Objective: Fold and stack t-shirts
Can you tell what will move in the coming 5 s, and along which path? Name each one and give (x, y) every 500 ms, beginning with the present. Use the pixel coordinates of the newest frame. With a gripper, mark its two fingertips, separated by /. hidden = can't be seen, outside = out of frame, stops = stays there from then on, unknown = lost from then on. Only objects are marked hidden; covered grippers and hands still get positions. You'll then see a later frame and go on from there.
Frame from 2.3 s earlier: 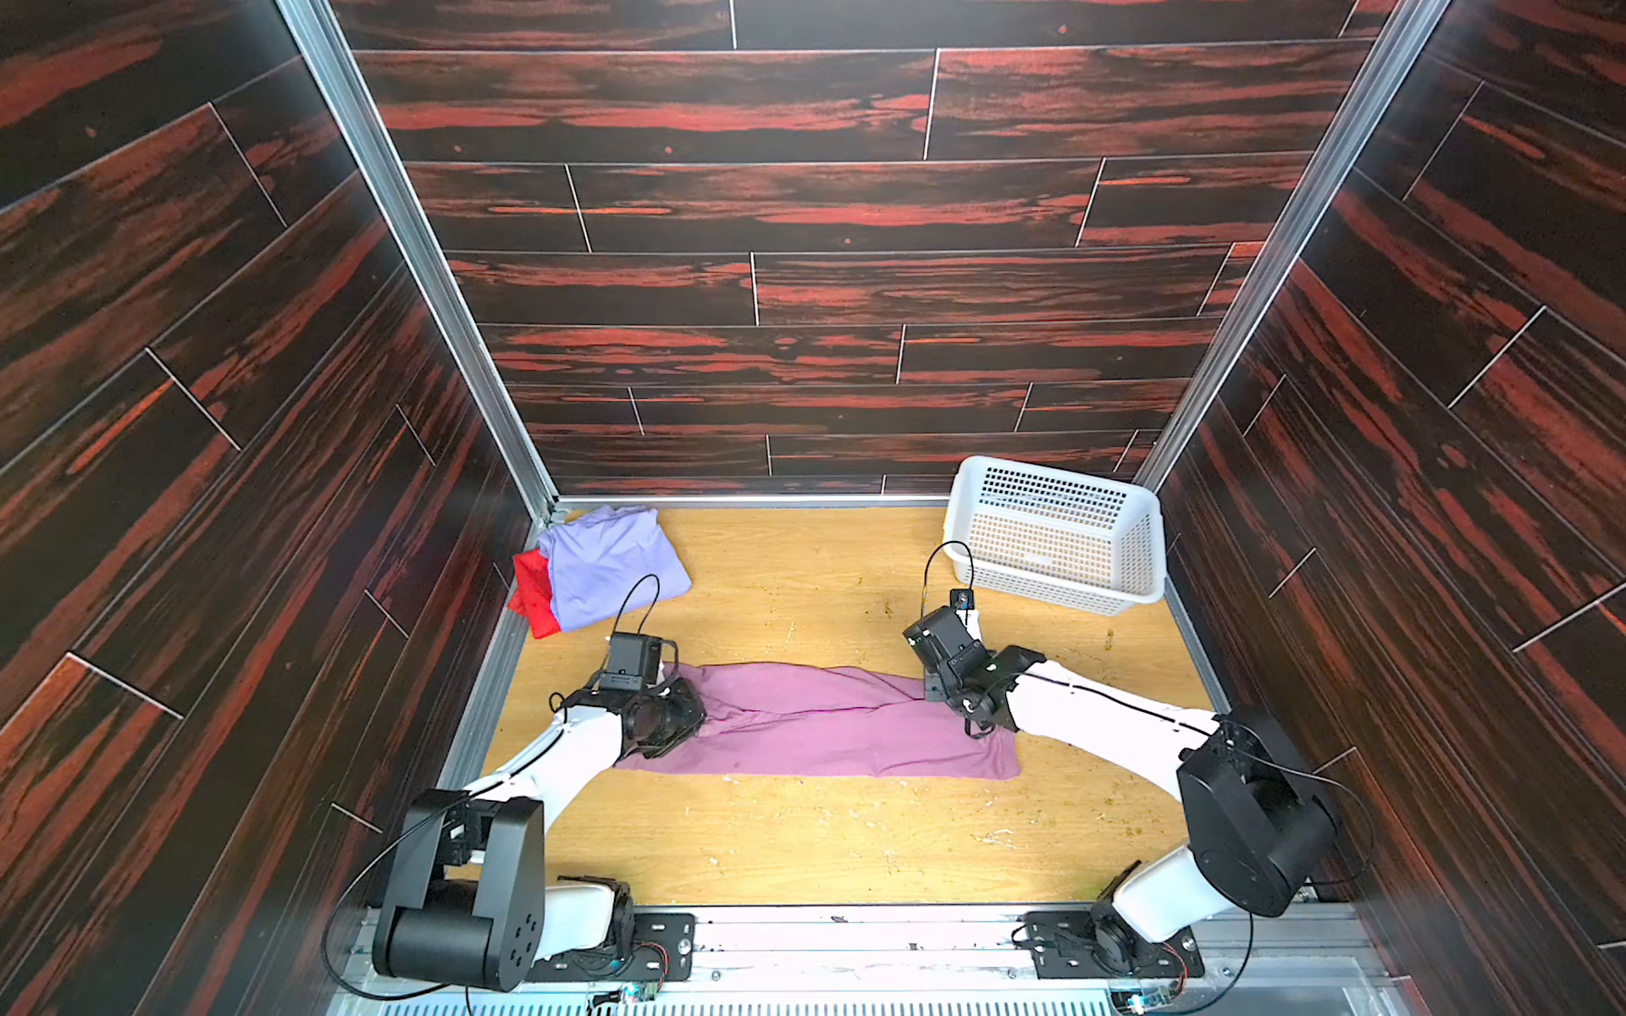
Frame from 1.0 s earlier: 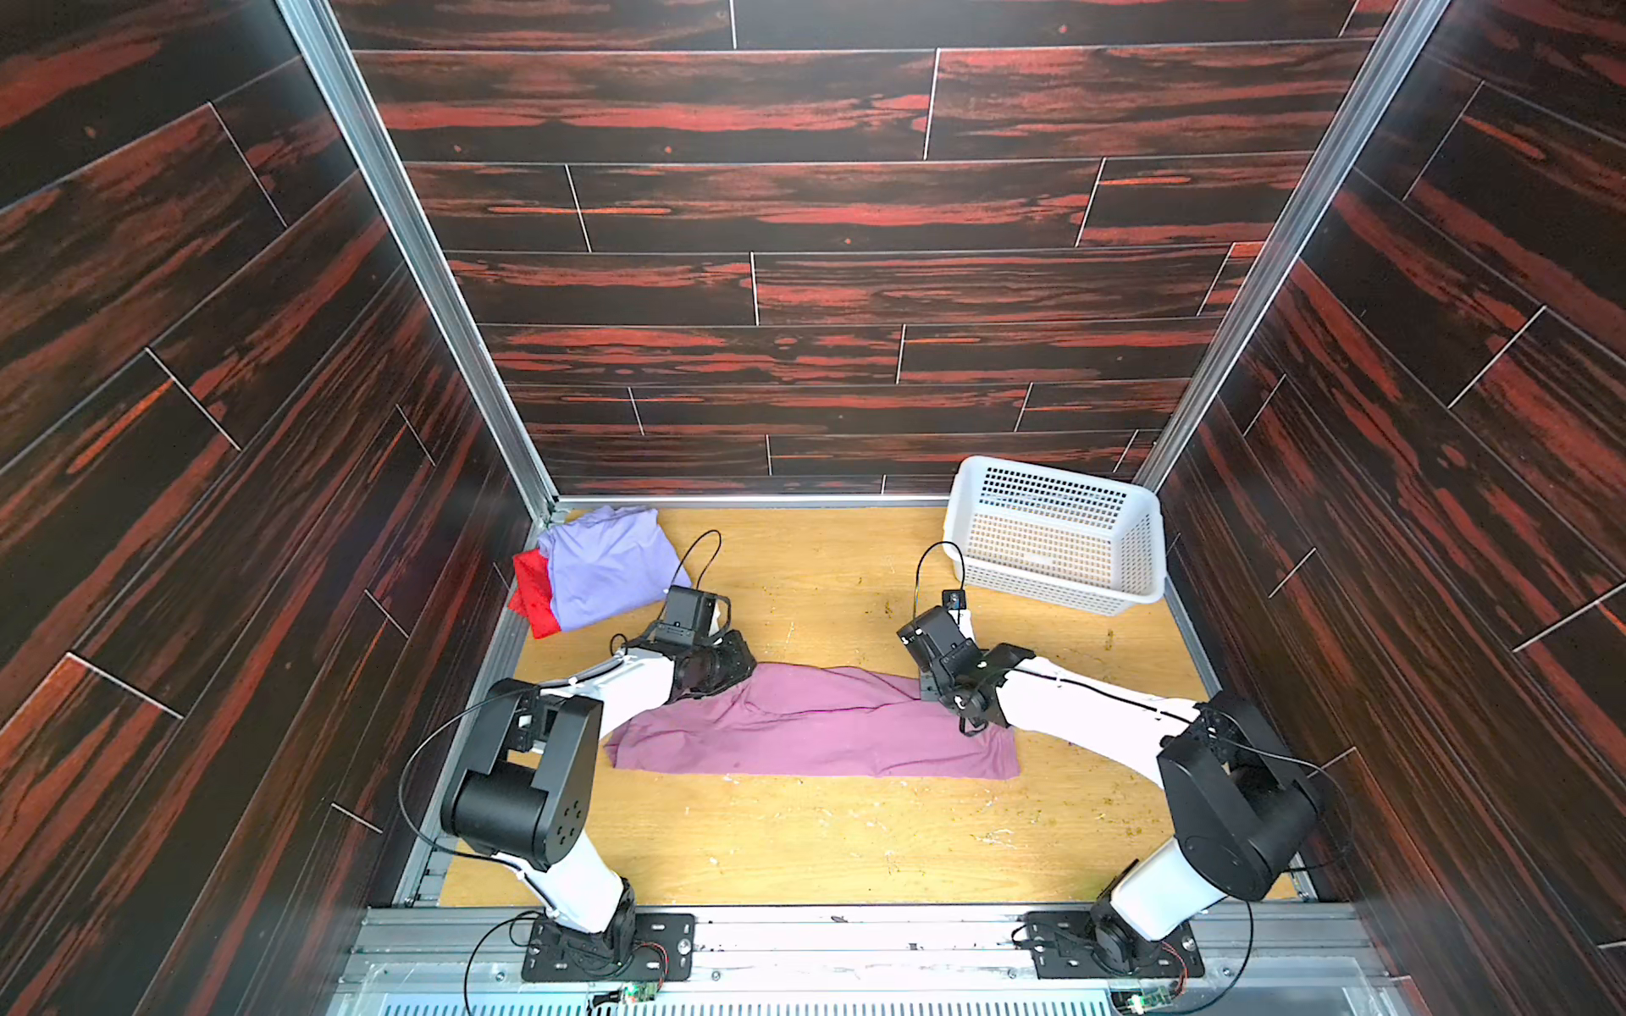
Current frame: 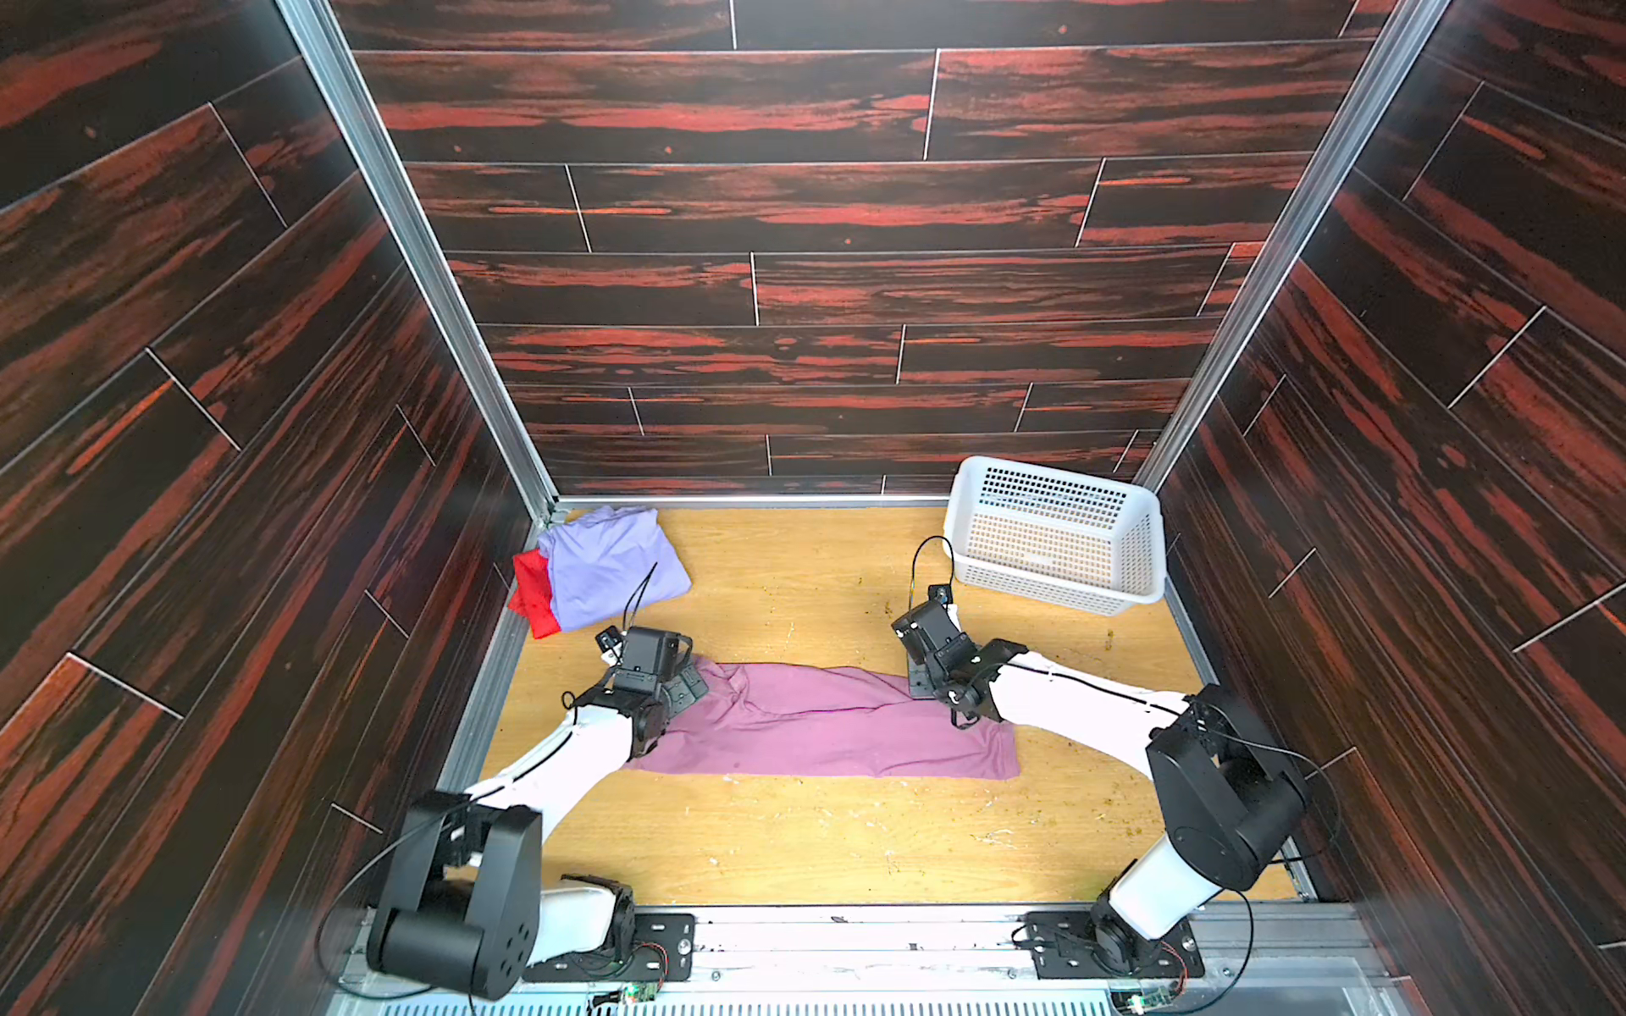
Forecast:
mauve pink t-shirt: (818, 724) (818, 724) (813, 715) (816, 700) (822, 681) (822, 676) (821, 685) stops
robot's left gripper: (633, 713)/(686, 677) (631, 707)/(666, 677) (652, 678)/(661, 670) (676, 636)/(680, 632) (694, 587)/(697, 583) (714, 554)/(718, 551) (755, 529)/(765, 519) (776, 521)/(799, 504) (723, 511)/(763, 490) (757, 711)/(798, 695) (746, 736)/(790, 720)
robot's right gripper: (921, 660)/(951, 656) (925, 670)/(954, 665) (929, 670)/(958, 665) (938, 674)/(967, 670) (950, 686)/(977, 683) (938, 737)/(965, 730) (908, 793)/(935, 782) (868, 796)/(909, 777) (847, 690)/(894, 674) (914, 707)/(958, 700) (901, 720)/(942, 713)

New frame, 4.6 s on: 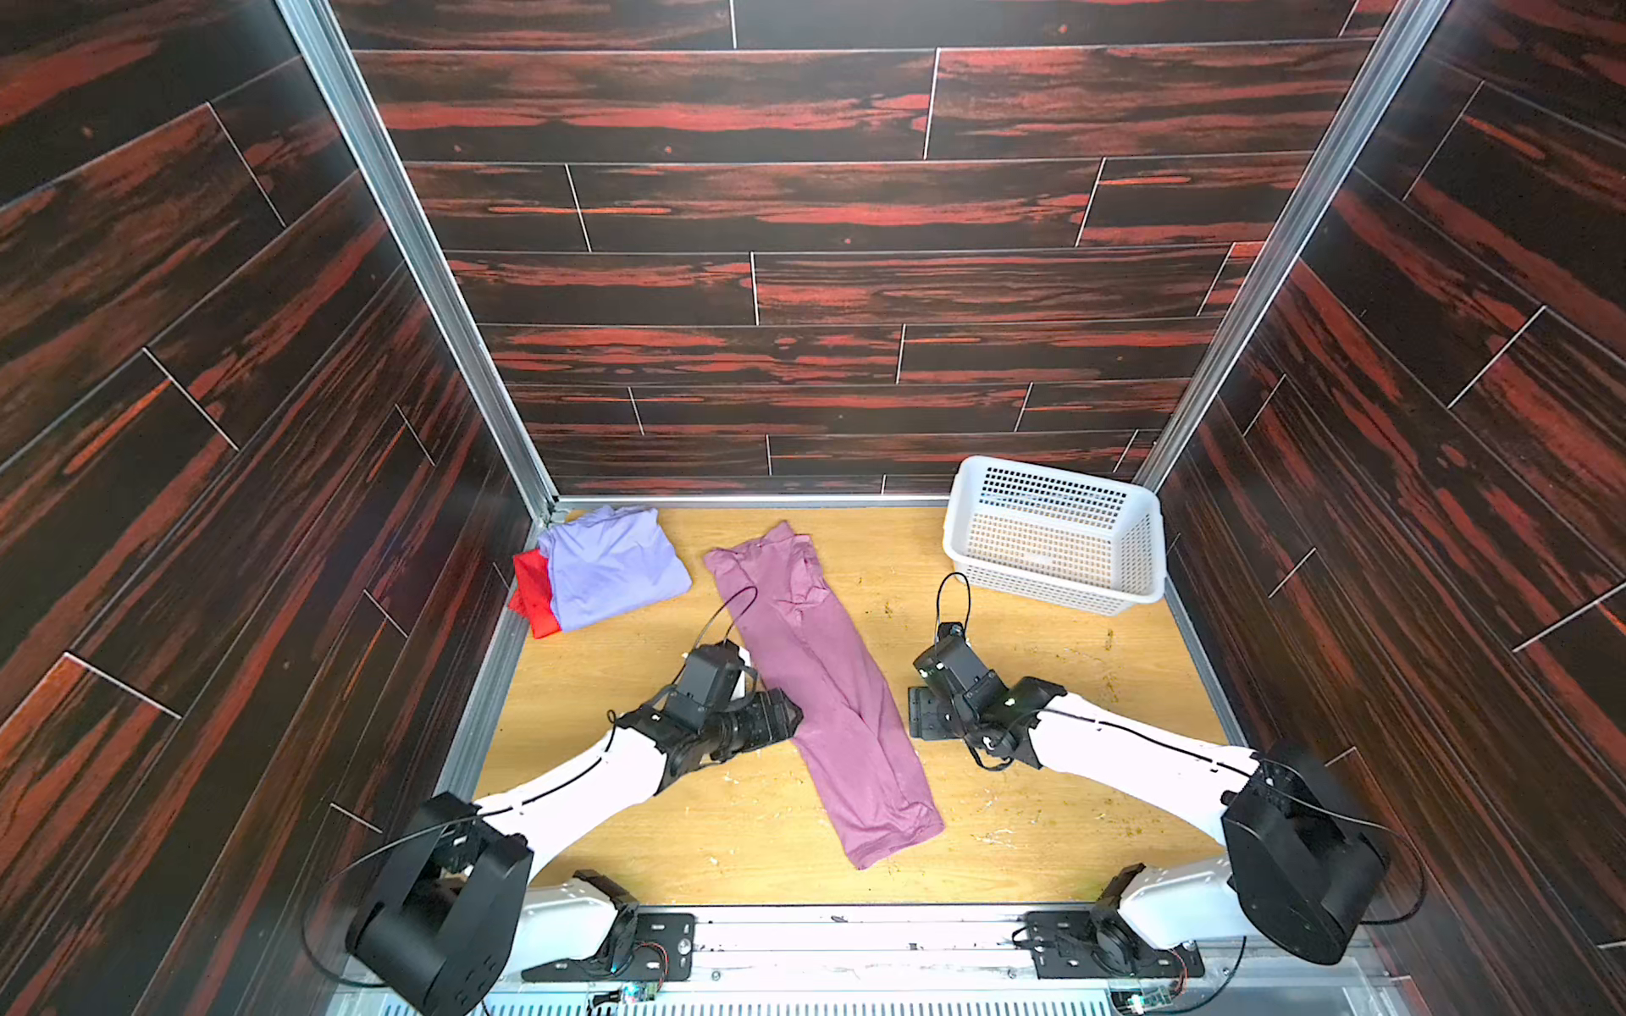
robot's left gripper: (758, 730)/(800, 714) (736, 720)/(780, 704) (707, 624)/(744, 602) (730, 586)/(760, 567) (751, 556)/(777, 536) (740, 565)/(778, 541) (754, 703)/(798, 686) (751, 792)/(795, 781) (751, 840)/(792, 834) (768, 848)/(808, 843) (793, 842)/(826, 840)
robot's right gripper: (911, 707)/(955, 700) (902, 731)/(942, 724) (893, 748)/(931, 740) (893, 758)/(925, 751) (871, 793)/(903, 780) (863, 784)/(900, 770) (880, 775)/(918, 764) (895, 797)/(932, 788) (873, 809)/(906, 798) (856, 814)/(886, 803) (858, 819)/(888, 807)

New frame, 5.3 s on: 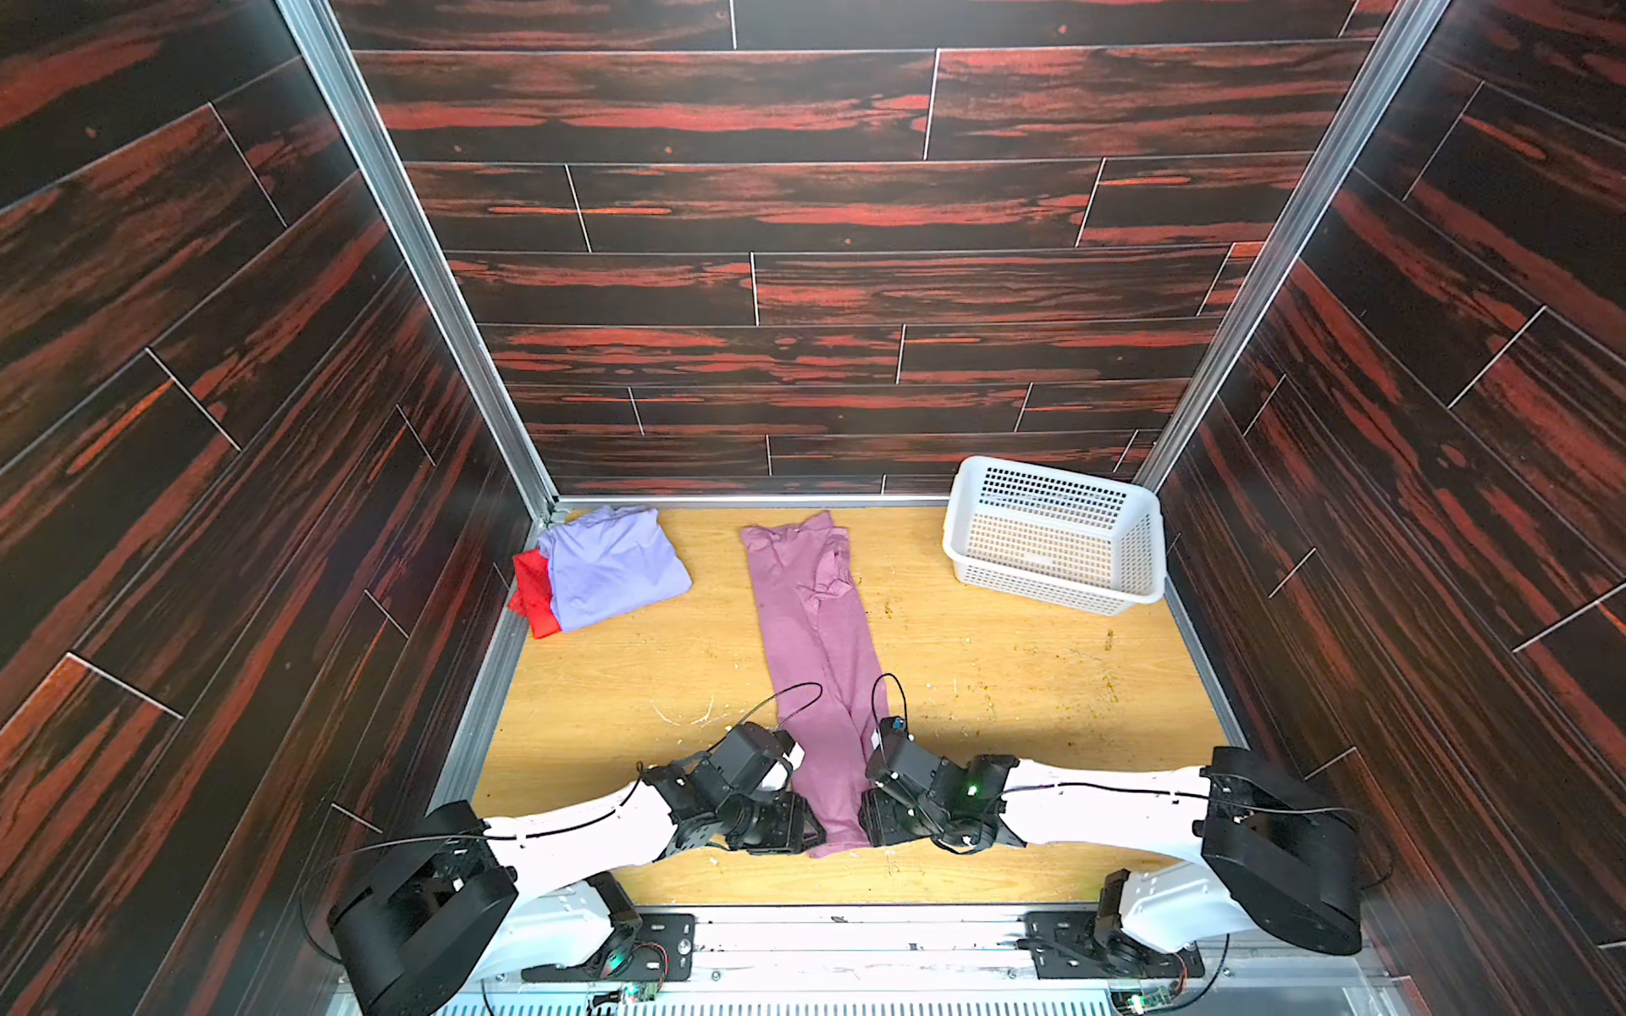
mauve pink t-shirt: (823, 681) (823, 681) (823, 681) (823, 681) (823, 681) (822, 679) (817, 665) (813, 642) (811, 625) (810, 613) (809, 606)
robot's left gripper: (803, 840)/(824, 839) (810, 844)/(821, 844) (807, 841)/(815, 841) (791, 841)/(822, 840) (819, 838)/(842, 837) (826, 838)/(827, 838) (824, 813)/(825, 813) (821, 760)/(822, 760) (815, 690)/(816, 690) (814, 651)/(815, 651) (788, 629)/(789, 628)
robot's right gripper: (859, 821)/(895, 809) (869, 827)/(905, 815) (883, 831)/(889, 829) (886, 831)/(890, 830) (886, 830)/(889, 829) (887, 824)/(890, 823) (873, 776)/(876, 775) (871, 723)/(875, 722) (872, 671)/(875, 670) (857, 622)/(860, 621) (838, 609)/(841, 608)

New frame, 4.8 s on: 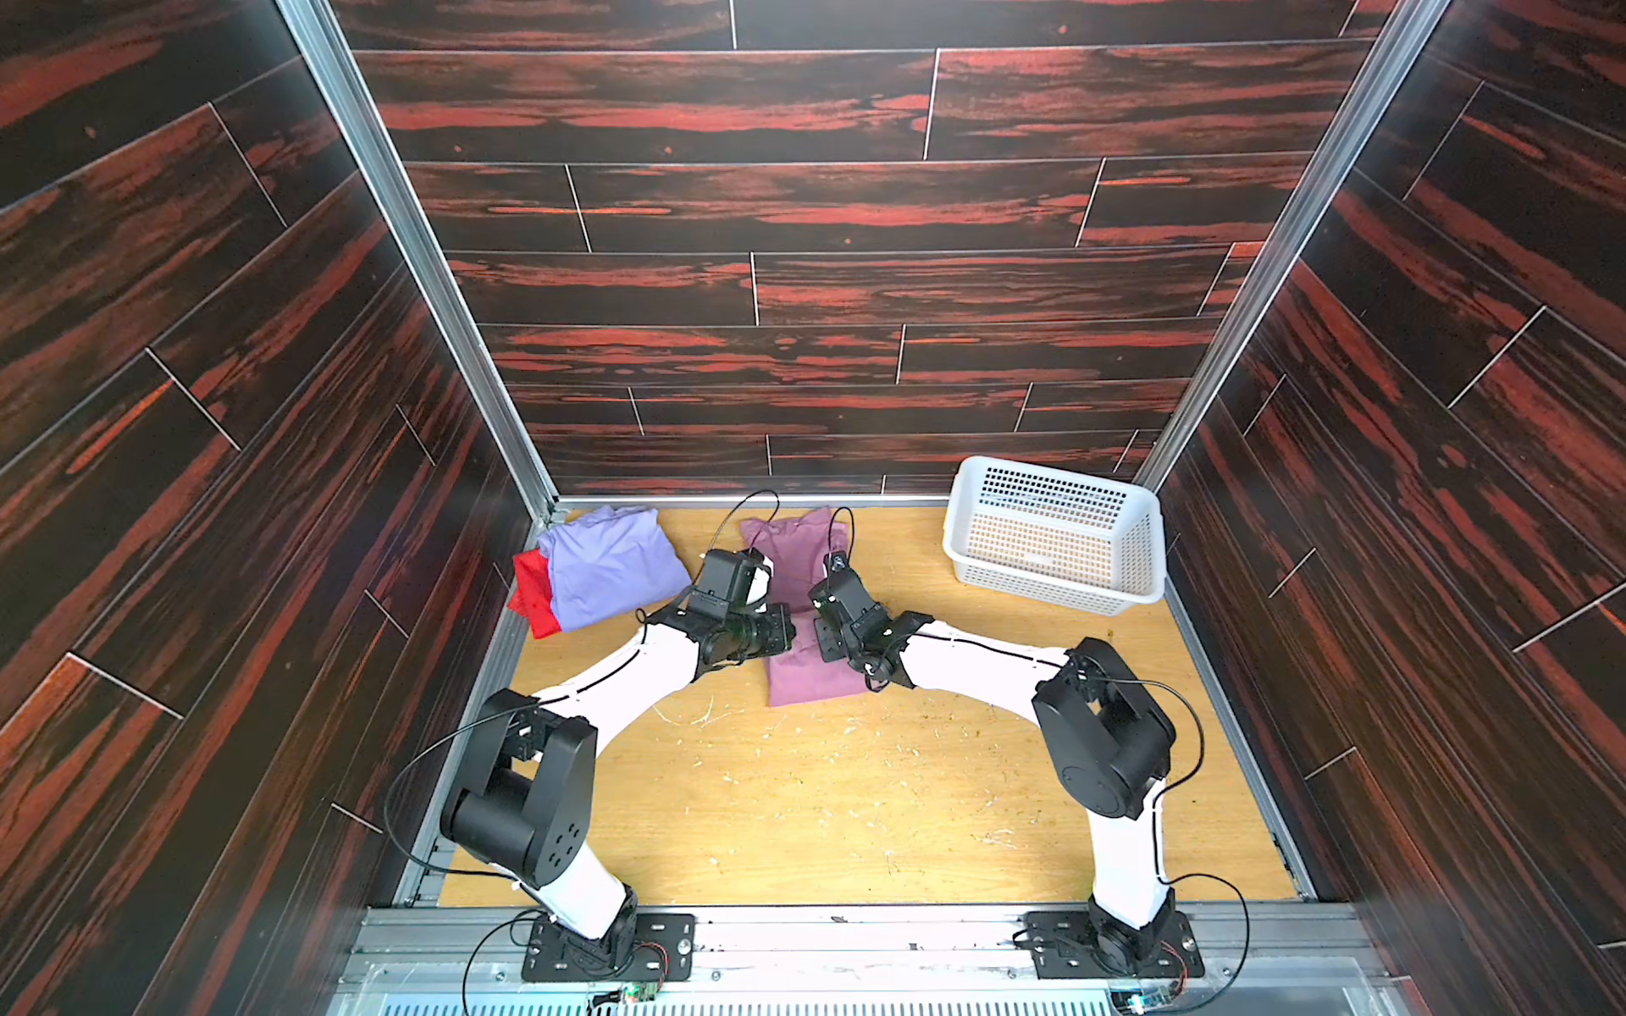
robot's left gripper: (792, 632)/(793, 632) (793, 615)/(794, 615) (789, 603)/(790, 602) (762, 590)/(803, 573) (746, 592)/(787, 575) (759, 656)/(800, 638) (742, 682)/(790, 666) (753, 662)/(798, 647) (758, 661)/(799, 647) (763, 660)/(801, 648) (790, 675)/(792, 674)
robot's right gripper: (839, 615)/(842, 614) (842, 605)/(845, 604) (828, 605)/(832, 603) (834, 580)/(871, 568) (859, 594)/(902, 583) (854, 657)/(894, 646) (841, 660)/(878, 649) (831, 672)/(867, 661) (828, 669)/(863, 657) (841, 656)/(874, 645) (844, 655)/(849, 653)

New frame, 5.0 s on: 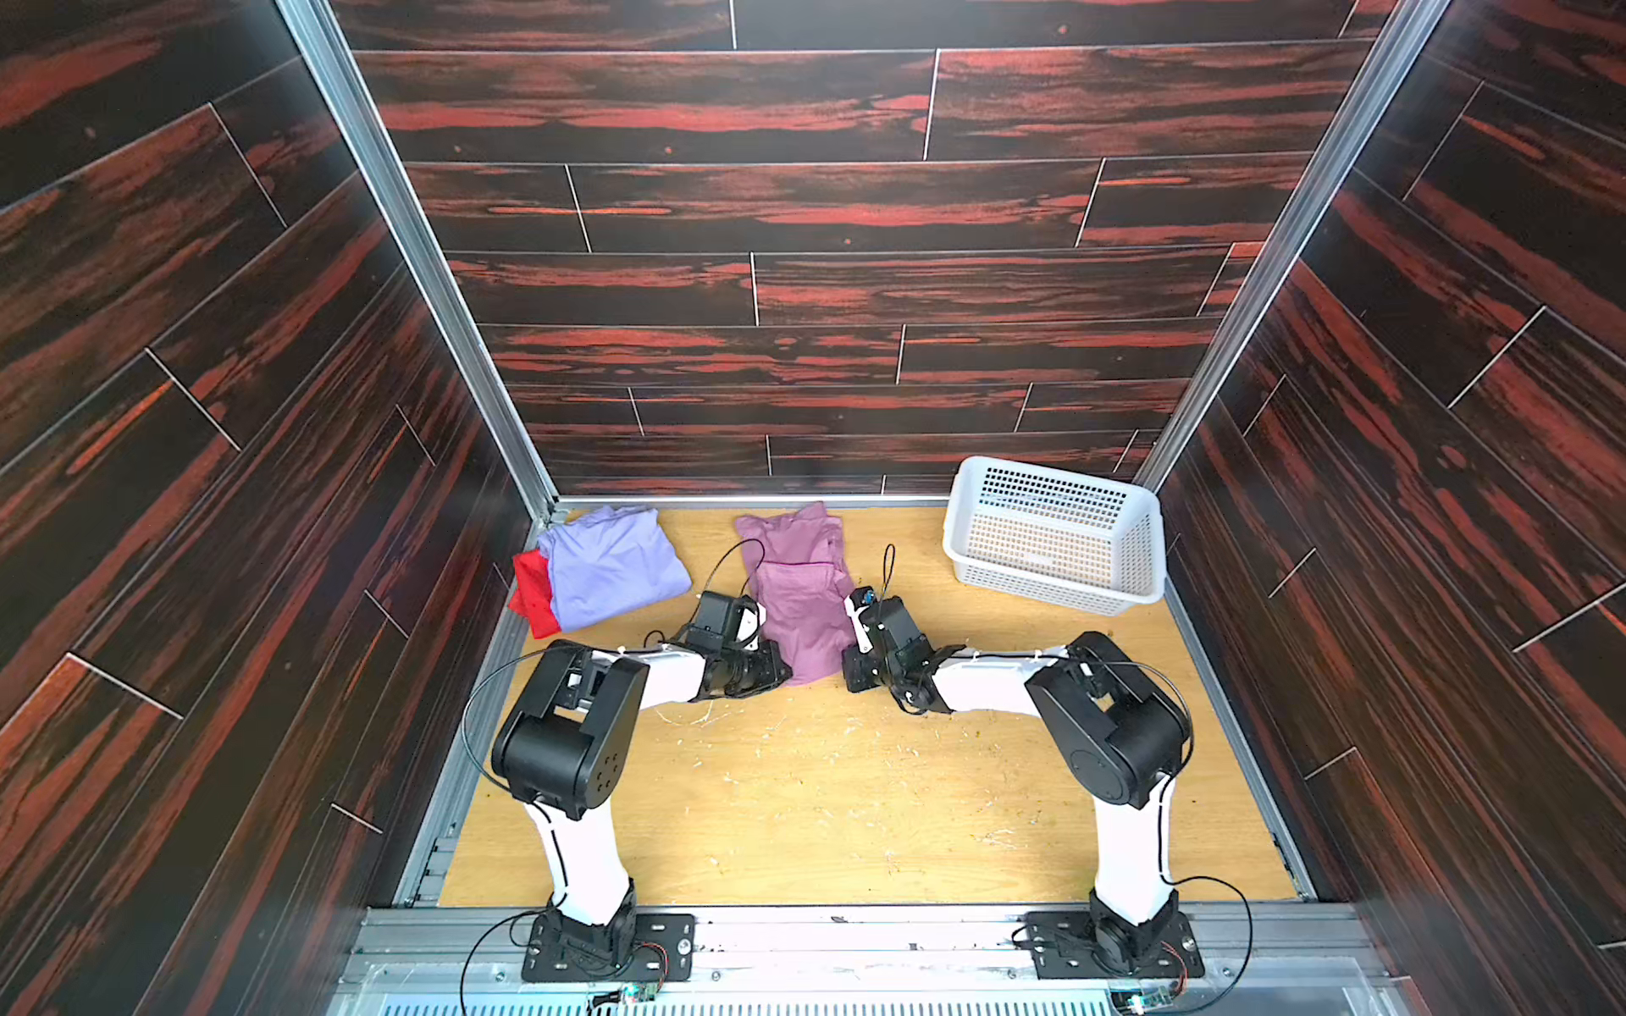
mauve pink t-shirt: (800, 592) (829, 638) (849, 676) (853, 659) (854, 631) (854, 625) (859, 627) (862, 624) stops
robot's left gripper: (790, 675)/(792, 674) (796, 708)/(798, 707) (787, 751)/(789, 751) (789, 715)/(790, 715) (798, 659)/(799, 659) (818, 603)/(819, 603) (829, 597)/(830, 597) (834, 595)/(835, 595) (777, 593)/(823, 580) (774, 614)/(820, 601) (794, 626)/(838, 613)
robot's right gripper: (844, 655)/(849, 653) (850, 692)/(855, 690) (858, 771)/(864, 769) (866, 739)/(872, 738) (888, 660)/(892, 660) (905, 611)/(908, 611) (908, 613)/(911, 612) (909, 612)/(912, 611) (893, 604)/(948, 598) (912, 619)/(966, 617) (905, 648)/(953, 646)

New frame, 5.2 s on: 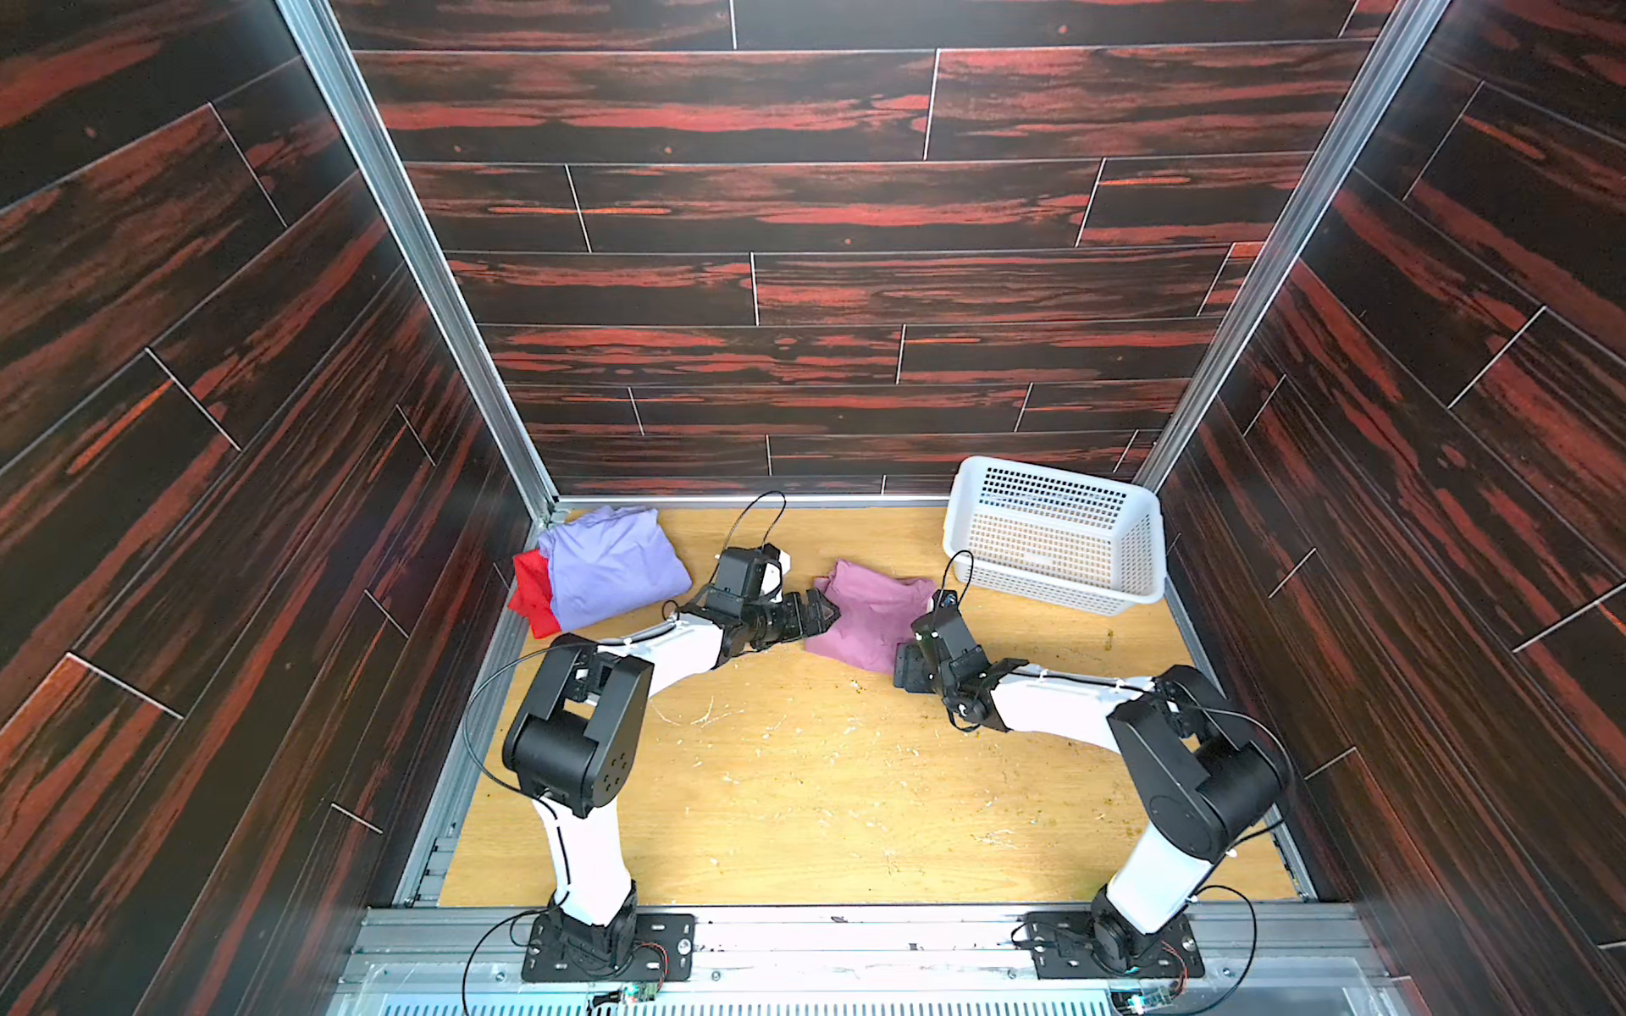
mauve pink t-shirt: (869, 617) (866, 617) (866, 617) (858, 641) (854, 656) (852, 670) stops
robot's left gripper: (796, 625)/(839, 612) (809, 628)/(840, 618) (827, 631)/(829, 630) (821, 670)/(823, 670) (817, 712)/(820, 712) (779, 651)/(832, 649) (798, 615)/(849, 609) (802, 614)/(850, 605) (800, 561)/(849, 556) (821, 624)/(867, 618) (824, 656)/(867, 649)
robot's right gripper: (899, 656)/(943, 654) (892, 649)/(922, 647) (896, 650)/(909, 649) (895, 666)/(901, 666) (882, 715)/(910, 709) (886, 615)/(944, 608) (896, 628)/(946, 622) (880, 653)/(925, 647) (882, 604)/(934, 599) (930, 588)/(990, 588) (939, 613)/(998, 613)

